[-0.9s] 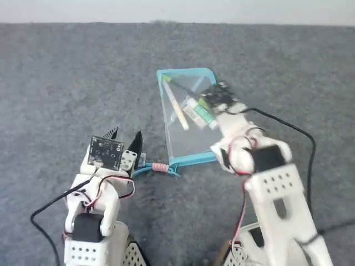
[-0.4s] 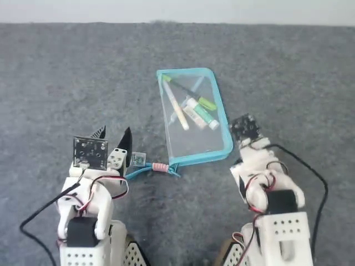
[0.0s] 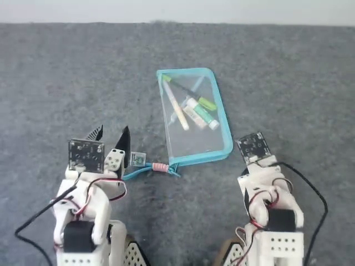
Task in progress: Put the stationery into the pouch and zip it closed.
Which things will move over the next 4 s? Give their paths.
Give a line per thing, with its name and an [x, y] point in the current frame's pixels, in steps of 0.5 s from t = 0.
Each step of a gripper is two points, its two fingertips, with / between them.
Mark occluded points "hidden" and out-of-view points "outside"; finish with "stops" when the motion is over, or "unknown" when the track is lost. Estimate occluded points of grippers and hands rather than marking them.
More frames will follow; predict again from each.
left gripper: [103, 125]/[127, 126] [89, 124]/[115, 124] [108, 142]/[131, 143] [109, 150]/[132, 152] [111, 159]/[133, 161] [113, 166]/[134, 168] stops
right gripper: [253, 165]/[248, 167] [260, 168]/[255, 169] stops

